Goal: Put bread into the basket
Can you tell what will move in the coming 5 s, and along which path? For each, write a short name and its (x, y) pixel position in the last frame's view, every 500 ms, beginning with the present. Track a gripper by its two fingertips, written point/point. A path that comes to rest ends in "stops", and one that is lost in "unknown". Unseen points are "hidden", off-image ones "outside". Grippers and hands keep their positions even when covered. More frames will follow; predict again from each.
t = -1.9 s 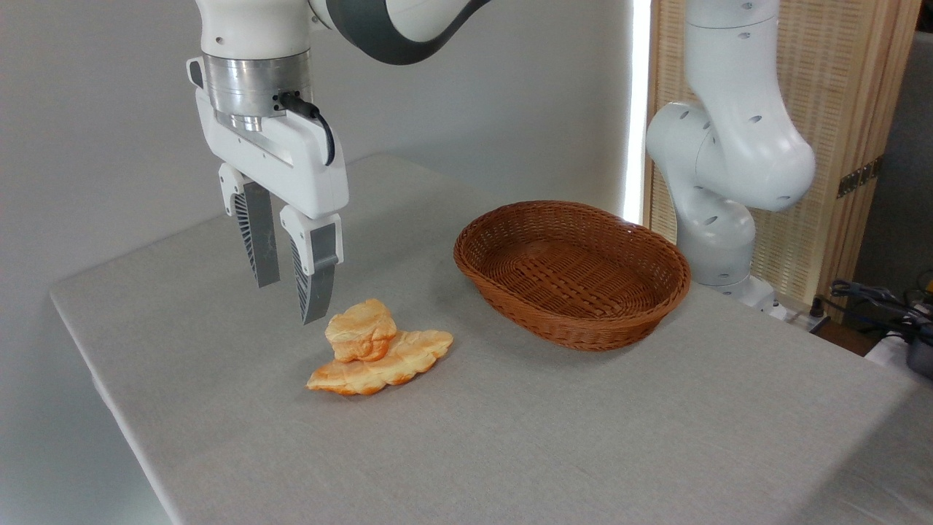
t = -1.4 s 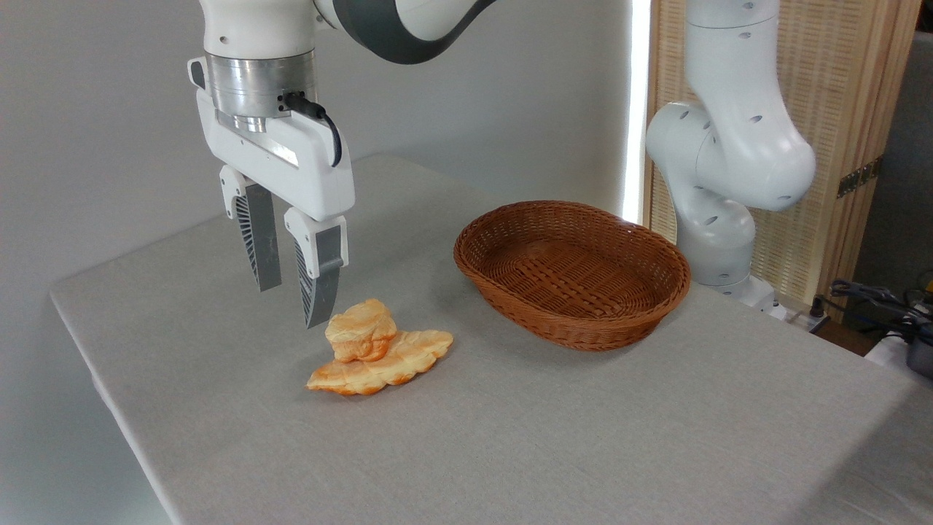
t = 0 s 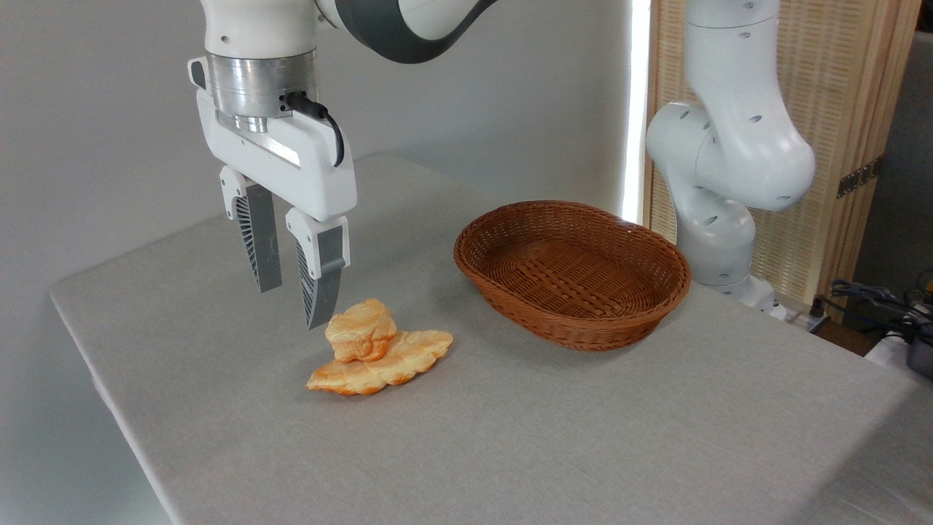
robot gripper: (271, 289)/(318, 327) (271, 290)/(318, 327) (271, 290)/(318, 328) (271, 289)/(317, 327) (268, 283)/(312, 320) (265, 277)/(307, 313) (255, 277)/(295, 315) (245, 276)/(285, 314) (239, 276)/(279, 315) (248, 276)/(289, 314) (268, 280)/(308, 317)

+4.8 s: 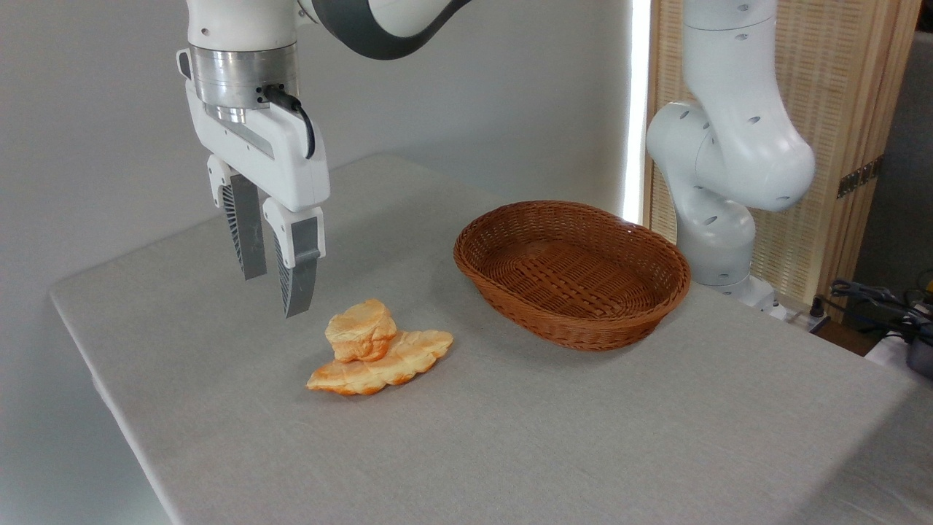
small round puffy bread roll: (360, 331) (360, 331) (360, 331) (360, 331) (360, 331) (361, 333) (362, 335) (359, 331) (357, 317) (374, 286) (430, 263)
robot gripper: (255, 276)/(297, 314) (287, 287)/(325, 323) (319, 298)/(353, 332) (331, 308)/(363, 344) (337, 316)/(368, 351) (341, 322)/(369, 354) (345, 328)/(365, 350) (340, 323)/(360, 344) (338, 310)/(357, 328) (355, 278)/(375, 294) (410, 254)/(432, 268)

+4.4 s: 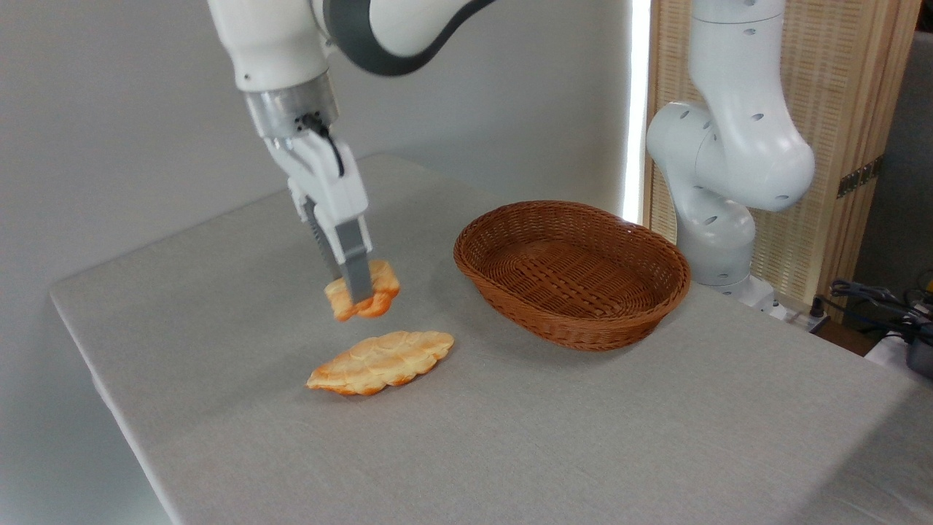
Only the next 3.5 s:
small round puffy bread roll: (363, 290) (419, 268) (474, 245) (542, 258) (570, 270) stops
robot gripper: (344, 283)/(363, 299) (399, 259)/(421, 273) (453, 235)/(479, 247) (497, 217)/(526, 230) (475, 220)/(509, 238) (408, 214)/(452, 239) (367, 233)/(412, 262) (327, 252)/(372, 284)

